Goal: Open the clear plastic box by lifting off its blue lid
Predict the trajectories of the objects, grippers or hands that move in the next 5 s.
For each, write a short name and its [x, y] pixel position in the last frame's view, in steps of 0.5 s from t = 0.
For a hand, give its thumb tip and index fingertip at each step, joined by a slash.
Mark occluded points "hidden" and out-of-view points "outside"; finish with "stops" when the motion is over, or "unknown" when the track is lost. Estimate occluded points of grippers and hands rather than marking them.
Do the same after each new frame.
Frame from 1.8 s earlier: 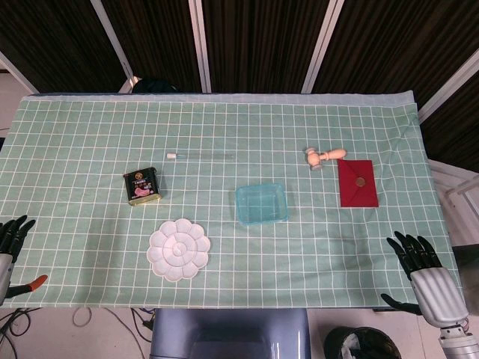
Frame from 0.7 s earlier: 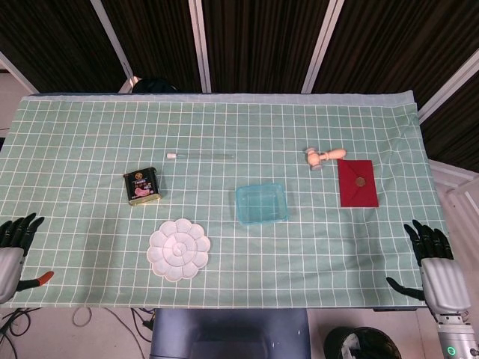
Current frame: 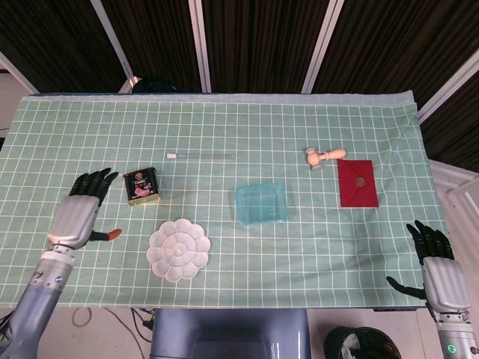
blue plastic lid: [261, 203] [261, 203] [261, 203] [261, 203] [262, 204] [262, 211] [262, 221] [261, 229] [259, 239] stops
clear plastic box: [261, 205] [261, 205] [261, 205] [261, 205] [262, 206] [262, 212] [262, 222] [261, 230] [259, 239] stops
left robot hand: [121, 231]/[118, 173] [211, 223]/[217, 170] [240, 228]/[244, 177] [258, 230]/[262, 181] [263, 229]/[270, 181] [259, 233]/[275, 189] [252, 242]/[277, 200] [249, 248]/[277, 209] [248, 257]/[274, 219] stops
right robot hand: [387, 277]/[407, 224] [388, 276]/[409, 224] [388, 278]/[409, 225] [388, 279]/[409, 226] [387, 280]/[408, 227] [384, 279]/[403, 226] [355, 277]/[369, 223] [302, 279]/[308, 224] [271, 277]/[275, 223] [263, 271]/[271, 217] [267, 267]/[276, 214]

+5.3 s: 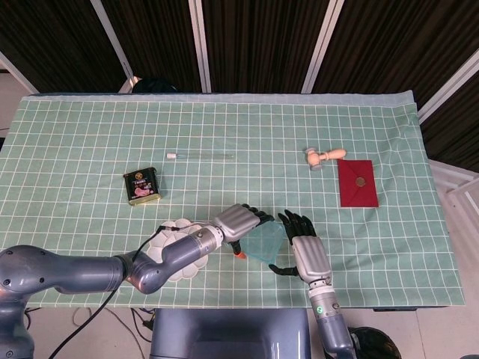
right robot hand: [269, 266]/[278, 214] [271, 265]/[281, 213] [270, 265]/[281, 213] [268, 266]/[281, 214] [267, 265]/[282, 212] [266, 265]/[281, 213] [265, 267]/[277, 213] [263, 264]/[274, 211] [263, 265]/[273, 212] [262, 264]/[270, 212] [261, 261]/[272, 208]

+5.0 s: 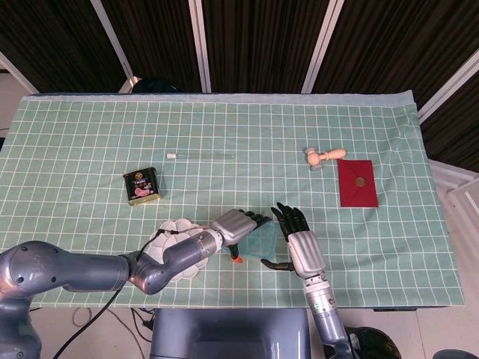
blue plastic lid: [251, 239] [250, 237] [249, 236] [249, 237] [251, 238] [252, 235] [252, 229] [253, 226] [254, 226] [256, 223] [287, 206]
clear plastic box: [251, 239] [250, 238] [249, 236] [249, 237] [250, 238] [251, 235] [253, 230] stops
left robot hand: [242, 262]/[271, 219] [240, 261]/[272, 219] [241, 262]/[272, 221] [242, 263]/[271, 221] [243, 264]/[272, 221] [241, 262]/[272, 220] [239, 256]/[272, 216] [238, 250]/[270, 209] [236, 245]/[268, 203] [228, 241]/[260, 198] [220, 237]/[250, 191]
right robot hand: [261, 260]/[272, 208] [257, 258]/[267, 206] [255, 257]/[265, 203] [257, 258]/[263, 208] [260, 259]/[260, 221] [266, 253]/[265, 227] [273, 239]/[274, 232] [275, 236]/[275, 230] [275, 232]/[275, 227] [275, 224]/[276, 218] [297, 196]/[298, 191]

